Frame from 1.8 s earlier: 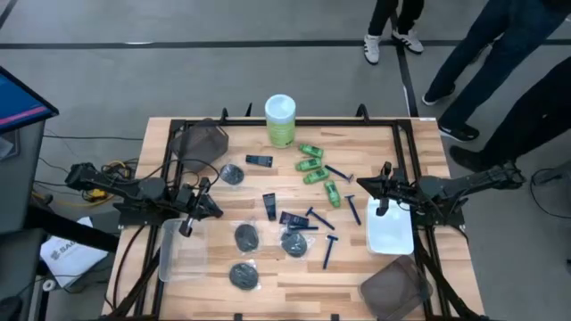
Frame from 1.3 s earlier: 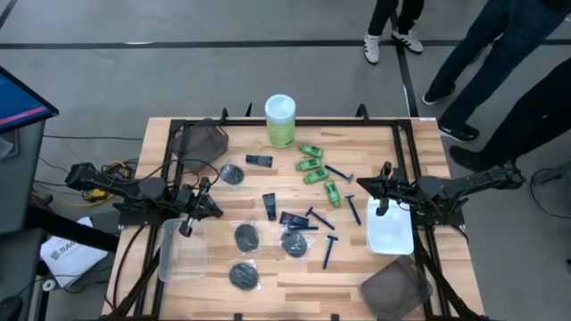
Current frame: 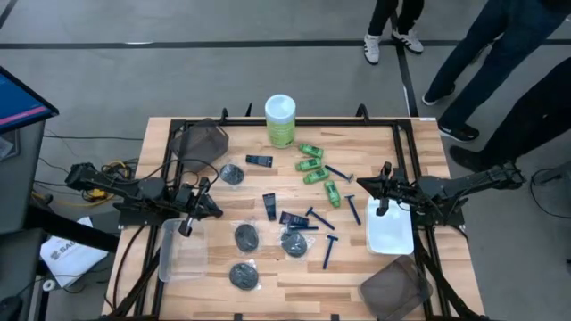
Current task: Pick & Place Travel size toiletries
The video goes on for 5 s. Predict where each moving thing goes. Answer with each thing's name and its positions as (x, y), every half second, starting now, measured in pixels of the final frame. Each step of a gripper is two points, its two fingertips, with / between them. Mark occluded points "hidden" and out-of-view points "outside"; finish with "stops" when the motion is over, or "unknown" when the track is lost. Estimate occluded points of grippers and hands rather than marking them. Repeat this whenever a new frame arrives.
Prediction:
blue razor: (339, 173) (339, 173) (339, 173) (339, 173) (339, 173) (339, 173) (339, 173) (339, 173) (339, 173) (350, 179) (370, 192)
robot's right gripper: (357, 180)/(357, 180) (357, 180)/(357, 180) (364, 162)/(364, 162) (366, 140)/(366, 140) (343, 159)/(346, 154) (339, 170)/(346, 158) (339, 176)/(345, 164) (341, 178)/(345, 170) (344, 174)/(345, 173) (357, 167)/(358, 166) (382, 190)/(383, 189)

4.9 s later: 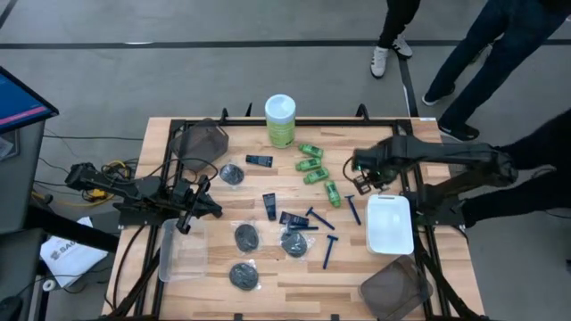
blue razor: (359, 184) (383, 207) (385, 218) stops
robot's right gripper: (377, 183)/(378, 182) (385, 208)/(386, 208) (384, 227)/(386, 226) (376, 227)/(386, 222) (346, 201)/(356, 194) (344, 190)/(351, 179) (346, 196)/(349, 184) (344, 199)/(347, 187) (349, 193)/(355, 183) (346, 211)/(347, 198) (352, 217)/(349, 204)

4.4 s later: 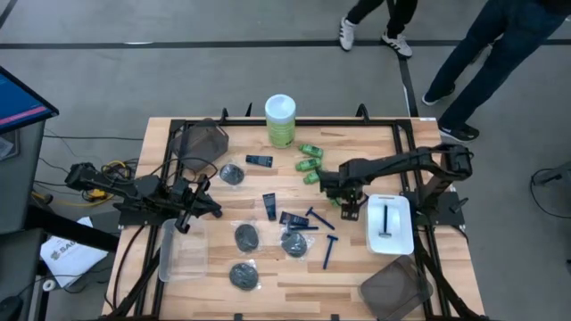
blue razor: (359, 205) hidden hidden hidden hidden (365, 188) (387, 214) (391, 235) (382, 238) (376, 239) (376, 239)
white plastic tray: (390, 225) (390, 225) (390, 225) (393, 232) stops
robot's right gripper: (349, 209)/(350, 197) (352, 216)/(350, 203) (351, 217)/(349, 208) (350, 209)/(349, 209) (338, 188)/(338, 187) (346, 176)/(347, 174) (376, 203)/(378, 202) (381, 221)/(383, 220) (375, 225)/(381, 221) (341, 216)/(350, 207) (315, 218)/(321, 208)

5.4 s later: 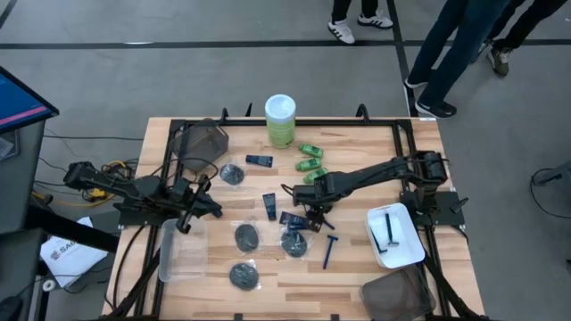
blue razor: (319, 218) (319, 218) (323, 210) (362, 209) (389, 228) (390, 238) (384, 242) stops
robot's right gripper: (313, 218)/(318, 207) (314, 217)/(317, 210) (315, 207)/(316, 206) (353, 196)/(354, 195) (381, 221)/(382, 220) (385, 228)/(387, 227) (377, 232)/(387, 229) (342, 233)/(352, 228) (315, 241)/(327, 235) (310, 244)/(321, 238) (315, 243)/(328, 240)

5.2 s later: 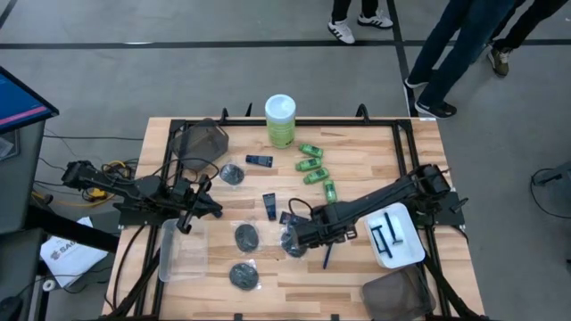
blue razor: (329, 251) (329, 251) (329, 251) (328, 250) (327, 248) (324, 239) (326, 229) (345, 234) (388, 238) (392, 240) (387, 240)
robot's right gripper: (317, 242)/(330, 240) (323, 250)/(335, 250) (324, 252)/(333, 252) (329, 250)/(330, 250) (325, 247)/(326, 247) (321, 238)/(323, 238) (327, 224)/(328, 223) (341, 231)/(342, 230) (390, 234)/(392, 234) (398, 238)/(400, 238) (396, 236)/(400, 237)

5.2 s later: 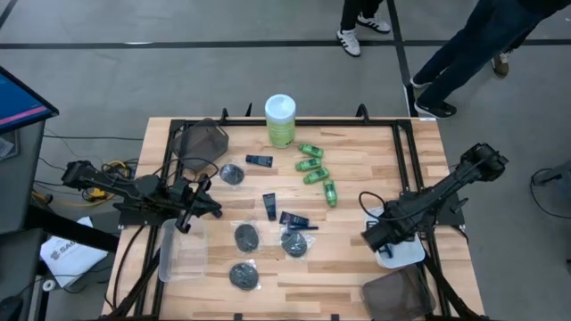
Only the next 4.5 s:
dark blue tube: (294, 219) (294, 219) (294, 219) (294, 219) (294, 219) (294, 219) (298, 210) (306, 197) stops
robot's left gripper: (221, 206)/(221, 206) (221, 206)/(221, 206) (221, 206)/(221, 206) (223, 208)/(223, 208) (224, 208)/(224, 209) (224, 208)/(224, 208) (225, 209)/(224, 209) (224, 208)/(224, 209) (223, 208)/(223, 208) (196, 192)/(196, 192)
robot's right gripper: (395, 236)/(401, 237) (378, 240)/(393, 239) (310, 220)/(320, 218) (313, 236)/(316, 225) (314, 235)/(317, 223) (311, 230)/(314, 220) (314, 226)/(314, 223) (308, 222)/(308, 221) (324, 219)/(324, 219) (368, 227)/(368, 226)

